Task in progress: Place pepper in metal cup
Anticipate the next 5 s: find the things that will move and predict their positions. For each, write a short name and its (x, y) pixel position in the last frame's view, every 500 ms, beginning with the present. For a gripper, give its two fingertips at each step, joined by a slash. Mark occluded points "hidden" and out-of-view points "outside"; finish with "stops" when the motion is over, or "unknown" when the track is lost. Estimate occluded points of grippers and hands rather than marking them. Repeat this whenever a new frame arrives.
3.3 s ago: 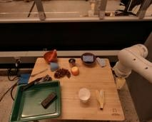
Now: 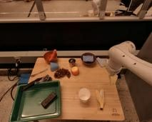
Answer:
robot's right gripper: (111, 85)/(103, 69) (110, 84)/(101, 69) (109, 84)/(99, 69) (108, 82)/(99, 67) (102, 72)/(91, 59) (95, 66)/(86, 54) (88, 64)/(79, 52) (84, 60)/(77, 47) (81, 59)/(74, 47) stops

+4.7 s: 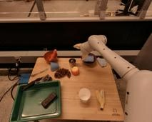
robot's right gripper: (81, 60)/(73, 48) (80, 58)/(72, 46) (74, 54)/(68, 43) (72, 53)/(66, 43) (69, 52)/(63, 42) (66, 52)/(60, 42) (65, 51)/(59, 41) (65, 52)/(58, 42) (65, 52)/(58, 43) (64, 52)/(56, 44) (63, 52)/(55, 44)

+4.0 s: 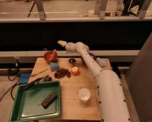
robot's right gripper: (65, 52)/(58, 43) (64, 52)/(56, 44) (63, 52)/(55, 44) (62, 53)/(54, 45) (61, 53)/(53, 45) (61, 54)/(54, 46) (61, 54)/(54, 47) (60, 54)/(54, 48) (61, 54)/(54, 47) (61, 53)/(53, 47) (61, 52)/(52, 48)

